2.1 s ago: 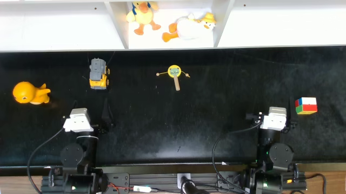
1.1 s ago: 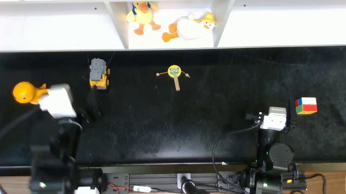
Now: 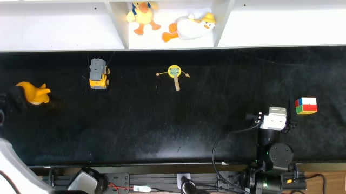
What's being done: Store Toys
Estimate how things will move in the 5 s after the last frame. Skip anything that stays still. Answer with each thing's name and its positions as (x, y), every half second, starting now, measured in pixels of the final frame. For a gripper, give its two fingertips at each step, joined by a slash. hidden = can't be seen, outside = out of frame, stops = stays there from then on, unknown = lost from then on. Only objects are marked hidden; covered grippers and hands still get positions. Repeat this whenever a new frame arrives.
orange dinosaur toy: (31, 93) (31, 93) (28, 92) (23, 82) (17, 62) (14, 45) (22, 39) (29, 33) (33, 29) (34, 25) (33, 25)
robot's left gripper: outside/(22, 88) (3, 91)/(33, 87) (15, 94)/(35, 91) (23, 81)/(27, 80) (20, 60)/(24, 59) (5, 44)/(10, 42) (21, 38)/(26, 36) (27, 32)/(33, 30) (23, 27)/(35, 24) (16, 30)/(43, 22) (20, 38)/(47, 30)

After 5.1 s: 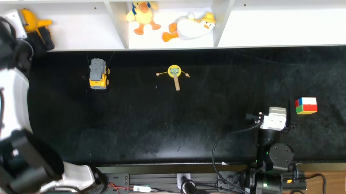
yellow and grey toy truck: (99, 74) (99, 74) (99, 74) (98, 76) (94, 66) (93, 40) (96, 25) stops
robot's left gripper: (19, 41)/(47, 32) (74, 82)/(100, 79) (85, 76)/(111, 76) (94, 79)/(104, 79) (85, 77)/(97, 77) (87, 40)/(98, 40) (82, 36)/(109, 36) (59, 87)/(90, 82) (71, 101)/(100, 99) stops

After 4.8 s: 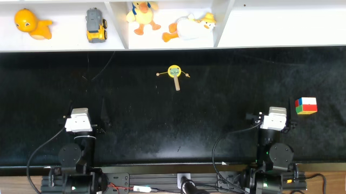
yellow rattle drum: (175, 75) (175, 75) (175, 75) (175, 75) (177, 76) (229, 79) (269, 46) (249, 28) (236, 18) stops
robot's right gripper: (257, 96)/(289, 99) (231, 103)/(259, 99) (181, 91)/(207, 88) (168, 89)/(192, 85) (179, 88)/(181, 88) (229, 93)/(232, 93) (265, 60)/(269, 60) (245, 30)/(248, 30) (227, 38)/(251, 35) (257, 93)/(285, 97) (253, 102)/(281, 104)

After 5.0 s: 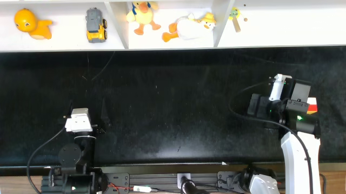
multicolored puzzle cube: (306, 106) hidden (306, 106) (306, 106) (306, 106) (304, 105) (305, 68) (309, 37) (300, 23) (290, 24) (287, 25)
robot's right gripper: (253, 102)/(281, 104) (287, 104)/(318, 103) (308, 122)/(338, 125) (299, 107)/(327, 109) (296, 104)/(316, 107) (298, 102)/(311, 105) (301, 54)/(317, 55) (303, 34)/(317, 36) (291, 23)/(305, 24) (279, 28)/(305, 32) (276, 70)/(305, 75)

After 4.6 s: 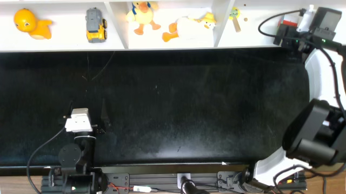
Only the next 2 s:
robot's right gripper: (280, 34)/(306, 38) (265, 79)/(294, 83) (244, 95)/(275, 96) (246, 96)/(278, 97) (252, 96)/(284, 98)

